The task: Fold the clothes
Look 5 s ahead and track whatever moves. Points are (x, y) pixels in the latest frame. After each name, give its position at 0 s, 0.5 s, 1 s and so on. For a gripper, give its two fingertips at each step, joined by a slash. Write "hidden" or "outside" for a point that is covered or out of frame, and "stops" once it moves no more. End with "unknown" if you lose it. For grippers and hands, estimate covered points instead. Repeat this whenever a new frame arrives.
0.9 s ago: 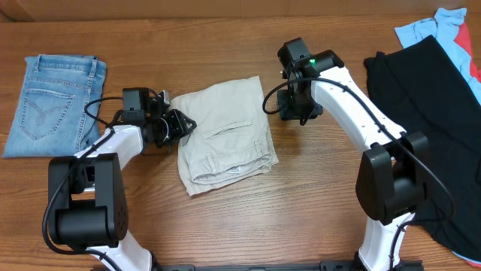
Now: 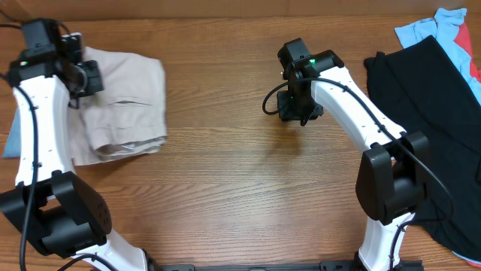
folded beige shorts: (117, 106) (80, 100) (59, 99) (53, 109) stops
robot's left gripper: (87, 85)/(87, 85) (34, 84)/(35, 84) (16, 85)/(18, 85) outside/(17, 84) (81, 50)/(123, 49) (161, 85)/(199, 92) (150, 98)/(192, 103) (111, 143)/(161, 142) (107, 156)/(156, 153) stops
robot's right gripper: (286, 118)/(299, 117) (286, 118)/(299, 117) (286, 118)/(299, 117) (285, 117)/(298, 117) (271, 96)/(298, 96) (303, 72)/(339, 78) (325, 77)/(365, 84) (337, 134)/(377, 137) (335, 157)/(374, 161) (334, 147)/(372, 149) (334, 158)/(371, 155)

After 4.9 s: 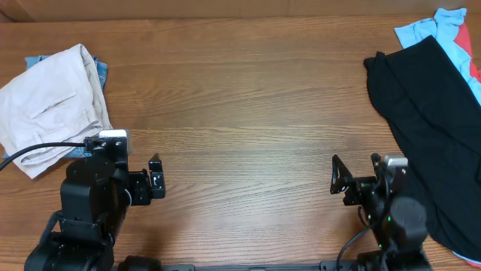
robot's left gripper: (107, 159)/(156, 156) (107, 159)/(156, 156) (107, 159)/(156, 156) (107, 159)/(156, 156) (106, 163)/(155, 160) (111, 184)/(156, 179) (119, 156)/(161, 153) (127, 159)/(169, 159) stops
robot's right gripper: (334, 157)/(371, 155) (337, 152)/(379, 145) (334, 156)/(375, 149) stops

